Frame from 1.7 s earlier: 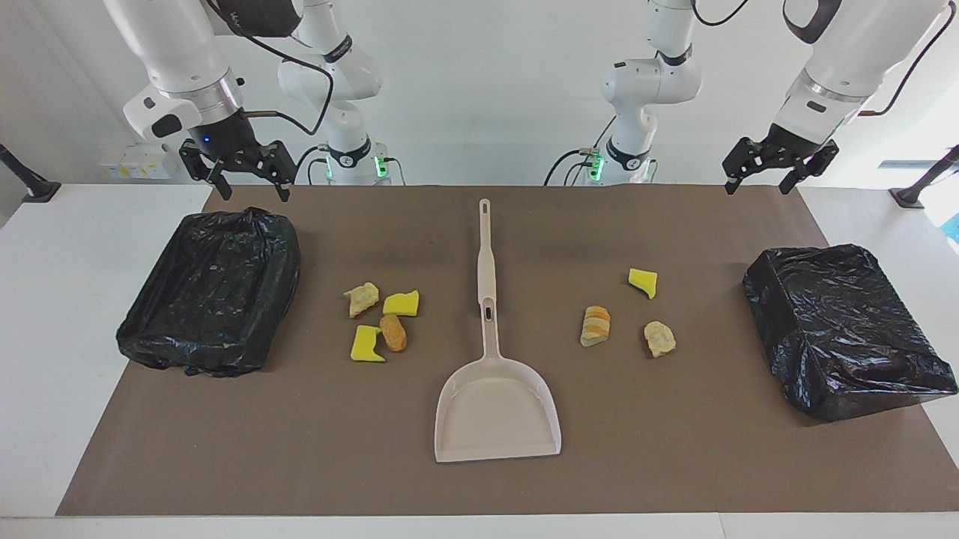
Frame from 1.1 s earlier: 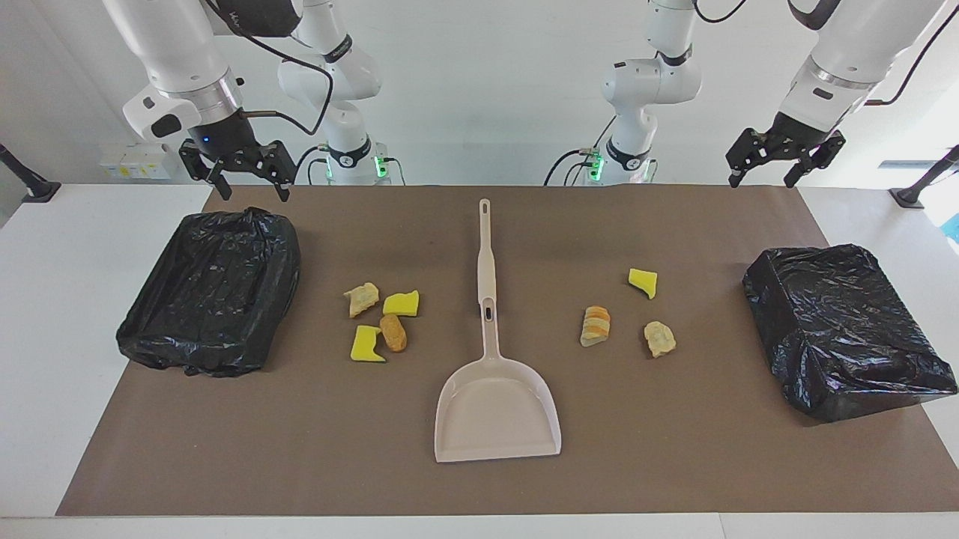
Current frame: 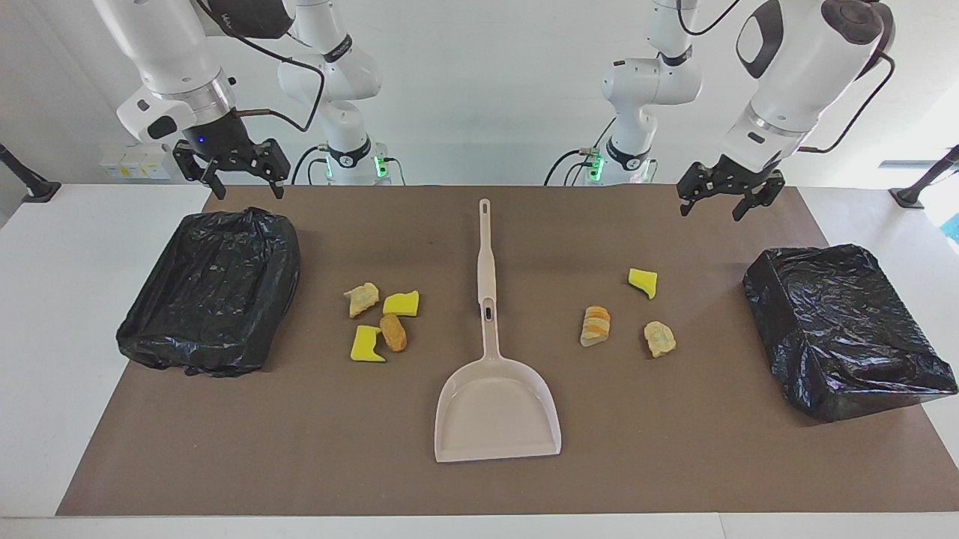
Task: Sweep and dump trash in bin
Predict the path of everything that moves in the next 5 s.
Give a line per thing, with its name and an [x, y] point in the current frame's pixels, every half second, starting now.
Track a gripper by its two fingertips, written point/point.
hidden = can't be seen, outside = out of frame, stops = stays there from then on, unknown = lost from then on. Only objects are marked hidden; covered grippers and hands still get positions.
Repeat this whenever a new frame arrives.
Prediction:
beige hand brush: [485, 256] [485, 256] [485, 256] [485, 256] [485, 256] hidden hidden hidden [495, 263] [547, 273] [619, 295]
robot's left gripper: [679, 216]/[726, 221] [609, 237]/[653, 245] [528, 248]/[567, 260] [480, 233]/[516, 244] [466, 226]/[502, 235] [467, 233]/[494, 241] [467, 234]/[495, 241] [472, 233]/[494, 238] [485, 235]/[495, 237] [542, 230]/[554, 231] [607, 256]/[619, 254]
robot's right gripper: [225, 199]/[279, 198] [255, 256]/[307, 256] [344, 320]/[395, 320] [420, 344]/[467, 342] [458, 337]/[503, 333] [460, 336]/[503, 331] [458, 336]/[501, 332] [445, 338]/[490, 335] [446, 336]/[490, 332] [458, 335]/[501, 328] [467, 329]/[504, 322]

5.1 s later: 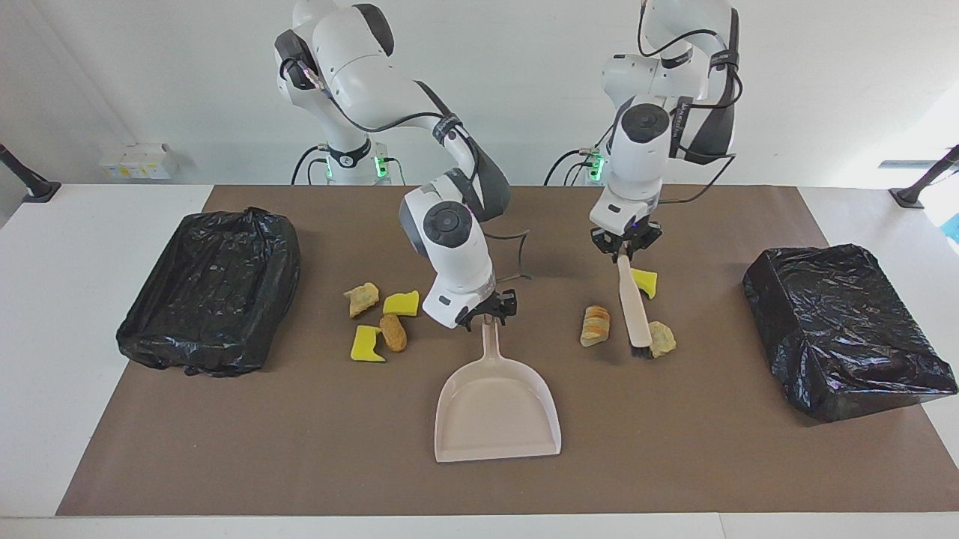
beige dustpan: [496, 404] [504, 402] [507, 358] [495, 315] [488, 303] stops
beige hand brush: [632, 302] [676, 325] [708, 336] [705, 334] [657, 330] [622, 323] [569, 301] [534, 274] [545, 260] [619, 262] [670, 248]
striped bread piece: [595, 325] [595, 325] [595, 325] [595, 325] [595, 325] [573, 320] [541, 310] [504, 299] [480, 292] stops
pale bread piece: [659, 338] [659, 338] [659, 338] [659, 338] [635, 333] [601, 326] [553, 318] [522, 311] [511, 305] stops
robot's left gripper: [619, 264]/[631, 263] [674, 291]/[686, 289] [683, 292]/[696, 291] [702, 289]/[714, 289] [652, 290]/[664, 291] [604, 282]/[616, 284] [564, 267]/[575, 269] [512, 242]/[523, 244] [523, 227]/[535, 227] [588, 232]/[599, 229] [652, 221]/[661, 216]
robot's right gripper: [469, 328]/[500, 323] [476, 328]/[490, 324] [440, 285]/[453, 275] [406, 288]/[412, 275] [413, 283]/[417, 270] [413, 288]/[417, 275] stops

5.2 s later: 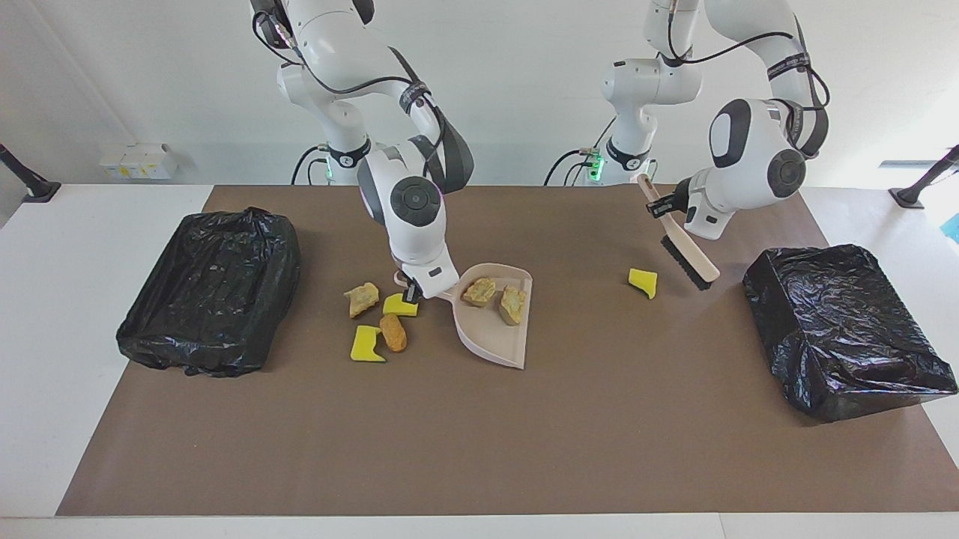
beige dustpan: [487, 310] [488, 311] [489, 311] [489, 311] [489, 311] [489, 311] [489, 311] [481, 314] [457, 321] [412, 318] [344, 299]
beige hand brush: [682, 240] [644, 252] [592, 270] [543, 274] [518, 273] [501, 276] [501, 275] [518, 273] [555, 263] [550, 246] [538, 237]
striped bread piece: [479, 292] [479, 293] [479, 293] [479, 293] [479, 294] [478, 295] [478, 295] [471, 296] [449, 301] [407, 294] [345, 274]
pale bread piece: [512, 304] [512, 305] [512, 305] [512, 306] [505, 308] [501, 307] [501, 307] [495, 311] [473, 319] [428, 317] [362, 298]
yellow sponge piece: [643, 281] [620, 287] [579, 299] [536, 304] hidden hidden [496, 333] [491, 338] [462, 346] [412, 344] [341, 324]
robot's left gripper: [650, 211]/[658, 206] [606, 222]/[615, 219] [567, 241]/[577, 239] [525, 245]/[535, 245] [491, 243]/[501, 243] [483, 245]/[493, 245] [475, 242]/[486, 242] [504, 243]/[514, 242] [548, 230]/[558, 228] [526, 202]/[536, 201] [510, 196]/[520, 195]
robot's right gripper: [416, 294]/[420, 281] [417, 296]/[421, 283] [417, 296]/[421, 283] [417, 296]/[421, 283] [417, 296]/[421, 283] [417, 296]/[421, 283] [417, 296]/[421, 283] [415, 296]/[419, 283] [392, 299]/[398, 286] [316, 282]/[325, 269] [217, 229]/[229, 216]

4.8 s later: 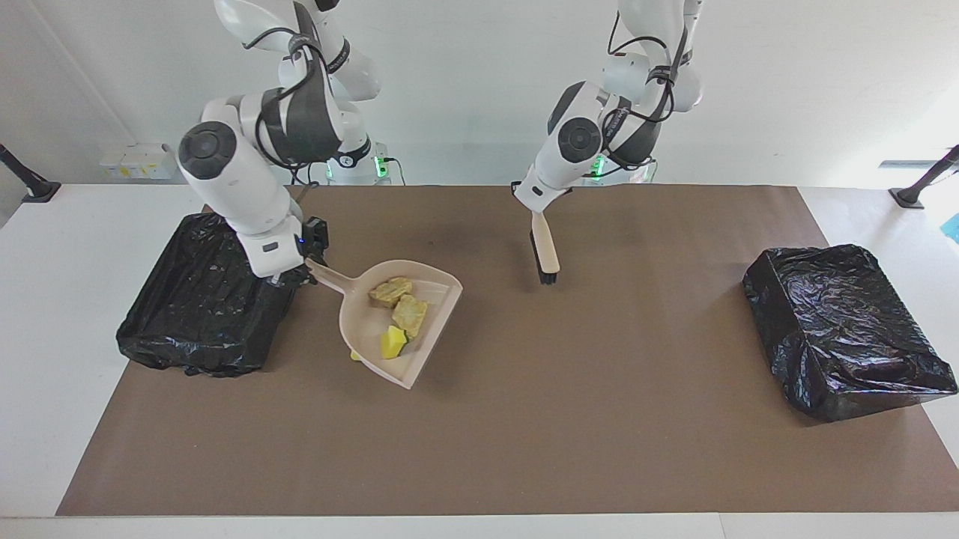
beige dustpan: [394, 316] [265, 271] [173, 243] [149, 244] [143, 244] [169, 251] [277, 293] [398, 338] [460, 355] [542, 371] [544, 370]
beige hand brush: [542, 240] [532, 232] [526, 228] [526, 228] [526, 228] [526, 228] [526, 228] [526, 228] [526, 228] hidden [526, 228]
striped bread piece: [391, 290] [272, 247] [199, 226] [217, 241] [252, 256] [252, 256] hidden [252, 256] stops
pale bread piece: [411, 314] [286, 273] [217, 253] [225, 259] [225, 259] [225, 259] hidden [225, 259] stops
yellow sponge piece: [393, 341] [260, 296] [186, 267] [197, 270] [199, 279] [199, 279] hidden [199, 279] stops
robot's left gripper: [511, 197]/[521, 197] [509, 196]/[522, 195] [520, 215]/[556, 210] [584, 264]/[621, 258] [677, 272]/[718, 272] [711, 229]/[760, 231] [717, 221]/[767, 224] [711, 203]/[763, 206] [719, 202]/[771, 206] stops
robot's right gripper: [258, 255]/[269, 242] [130, 203]/[143, 191] [58, 187]/[72, 176] [54, 194]/[67, 182] [34, 187]/[49, 176] [96, 164]/[116, 157] [271, 192]/[290, 192] [428, 264]/[444, 265] [517, 294]/[532, 294] [530, 298]/[544, 298] [513, 281]/[549, 280]

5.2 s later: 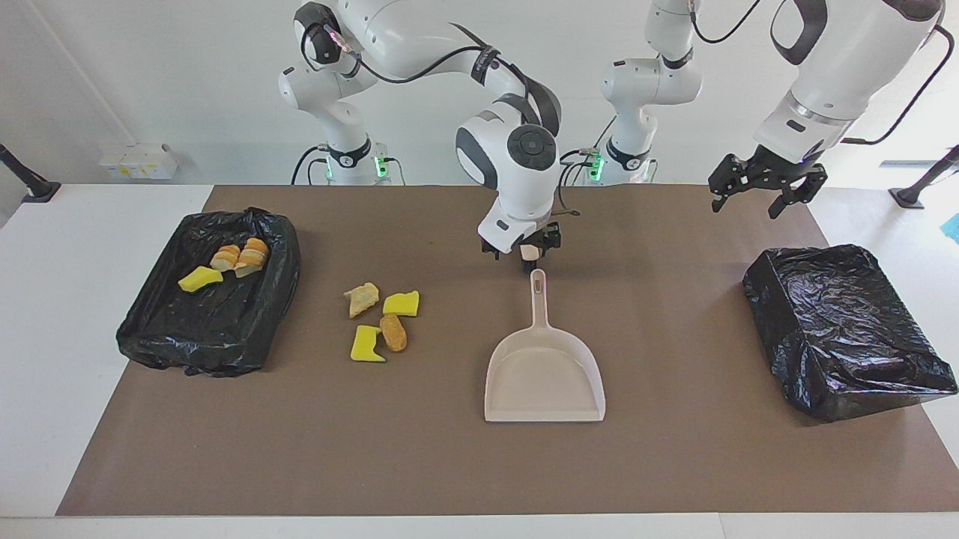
beige hand brush: [526, 228] [526, 228] [526, 228] [520, 229] [477, 237] [380, 255] [322, 282] [326, 289] [359, 299] [357, 299] [343, 300]
pale bread piece: [361, 298] [361, 298] [361, 298] [361, 298] [361, 298] [361, 298] [361, 298] [362, 298] [384, 297] [402, 296] [402, 296]
yellow sponge piece: [402, 304] [402, 304] [402, 304] [402, 304] [402, 304] [402, 304] [402, 304] [402, 304] [418, 305] [433, 305] [435, 305]
notched yellow sponge piece: [366, 344] [366, 344] [366, 344] [366, 344] [366, 344] [366, 344] [366, 344] [366, 344] [386, 343] [398, 341] [396, 341]
small orange-brown bread roll: [393, 332] [393, 332] [393, 332] [393, 332] [393, 332] [393, 332] [393, 332] [393, 332] [406, 329] [416, 326] [415, 325]
robot's left gripper: [719, 208]/[772, 213] [707, 250]/[759, 256] [648, 294]/[698, 304] [569, 312]/[615, 322] [546, 310]/[589, 315] [535, 305]/[577, 309] [526, 295]/[559, 299] [525, 291]/[551, 295] [528, 296]/[544, 298] [533, 298]/[547, 300] [578, 299]/[592, 305]
robot's right gripper: [498, 258]/[539, 256] [504, 202]/[542, 197] [500, 194]/[533, 189] [512, 197]/[521, 196] [480, 196]/[490, 196] [380, 215]/[391, 215] [316, 241]/[328, 242] [334, 256]/[345, 256] [372, 258]/[383, 258] [354, 249]/[366, 249] [331, 256]/[342, 255]

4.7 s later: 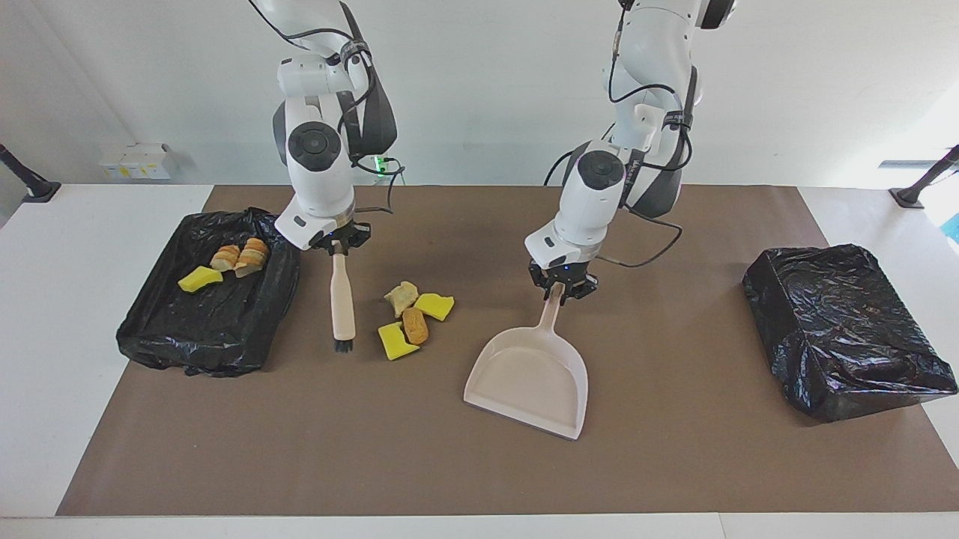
beige dustpan: [530, 374] [551, 372] [557, 349] [529, 317] [509, 299] [506, 305] [502, 307] [501, 308] [504, 310] [539, 310] [629, 297]
beige hand brush: [342, 298] [345, 301] [367, 307] [405, 303] [443, 298] [468, 293] [460, 289] [444, 276] [430, 260] [440, 247] [478, 241]
pale bread piece: [402, 296] [402, 296] [402, 296] [431, 295] [463, 290] [485, 285] [480, 287] [476, 289] [479, 292] [512, 291] [599, 275]
yellow sponge piece: [435, 305] [435, 305] [435, 305] [463, 301] [495, 296] [516, 295] [512, 296] [511, 297] [515, 300] [551, 298] [638, 284]
notched yellow sponge piece: [396, 341] [396, 341] [398, 341] [434, 337] [471, 332] [495, 329] [489, 331] [483, 330] [486, 332] [524, 332] [614, 321]
small orange-brown bread roll: [415, 325] [415, 325] [415, 325] [446, 320] [480, 315] [503, 311] [500, 313] [497, 314] [501, 317] [540, 317] [631, 305]
robot's left gripper: [546, 300]/[559, 304] [602, 293]/[615, 302] [616, 284]/[624, 296] [588, 267]/[593, 279] [575, 269]/[580, 281] [571, 281]/[575, 292] [569, 281]/[573, 293] [569, 281]/[573, 293] [582, 289]/[587, 300] [626, 282]/[632, 295] [713, 269]/[721, 283]
robot's right gripper: [334, 252]/[346, 252] [338, 263]/[349, 262] [364, 264]/[374, 262] [395, 262]/[405, 260] [438, 261]/[448, 259] [461, 254]/[471, 252] [441, 248]/[451, 246] [422, 231]/[433, 229] [407, 206]/[419, 205] [436, 202]/[447, 202] [469, 201]/[479, 200]

